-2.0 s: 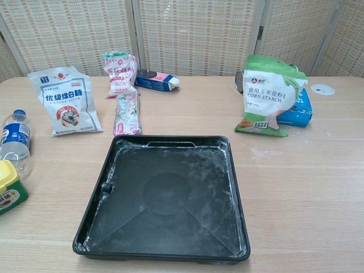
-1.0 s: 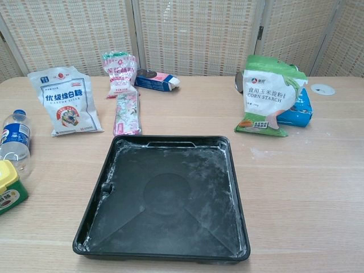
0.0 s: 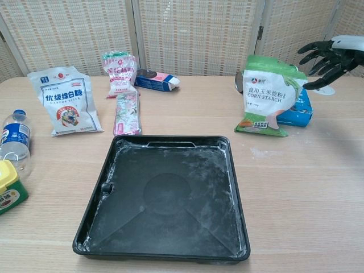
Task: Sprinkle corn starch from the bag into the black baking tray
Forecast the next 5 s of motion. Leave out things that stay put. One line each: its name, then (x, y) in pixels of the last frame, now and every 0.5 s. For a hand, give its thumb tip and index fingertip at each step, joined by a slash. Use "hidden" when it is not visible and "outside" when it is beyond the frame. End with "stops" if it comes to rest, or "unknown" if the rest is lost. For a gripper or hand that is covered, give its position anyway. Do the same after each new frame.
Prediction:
green and white corn starch bag: (269, 96) (269, 96) (267, 97) (264, 97) (273, 98) (274, 119) (268, 135) (250, 157) (246, 163) stops
right robot hand: (303, 86)/(298, 52) (293, 96)/(297, 67) (283, 95)/(287, 76) (284, 89)/(285, 80) (294, 92)/(297, 86) (300, 112)/(302, 102) (302, 139)/(295, 119) (277, 167)/(276, 133) (300, 177)/(277, 126) (299, 175)/(267, 115) (274, 182)/(242, 124)

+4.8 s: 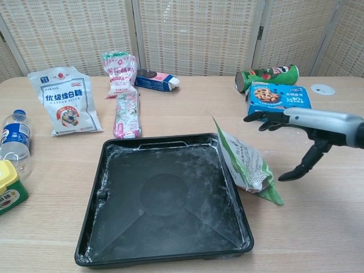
green and white corn starch bag: (246, 163) (246, 163) (246, 163) (247, 159) (249, 134) (219, 110) (187, 109) (177, 119) (177, 124) stops
right robot hand: (279, 179)/(244, 120) (266, 185)/(238, 130) (256, 189)/(233, 139) (258, 182)/(237, 141) (263, 153)/(238, 114) (242, 117)/(207, 86) (217, 104)/(178, 80) (208, 109)/(170, 88) (207, 113)/(170, 92) (208, 115)/(171, 94) (209, 115)/(173, 93)

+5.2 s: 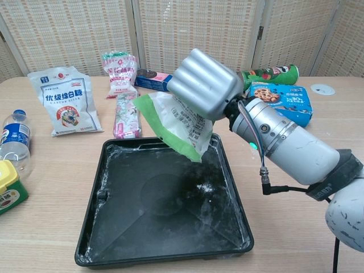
green and white corn starch bag: (179, 123) (186, 119) (190, 122) (207, 118) (240, 113) (252, 132) (249, 144) (245, 149) stops
right robot hand: (209, 114)/(174, 92) (214, 117)/(183, 92) (216, 123)/(187, 97) (226, 125)/(203, 96) (254, 126)/(236, 92) (266, 147)/(251, 112) (262, 162)/(249, 124) (259, 161)/(244, 129) (264, 156)/(243, 123) (312, 135)/(285, 93) outside

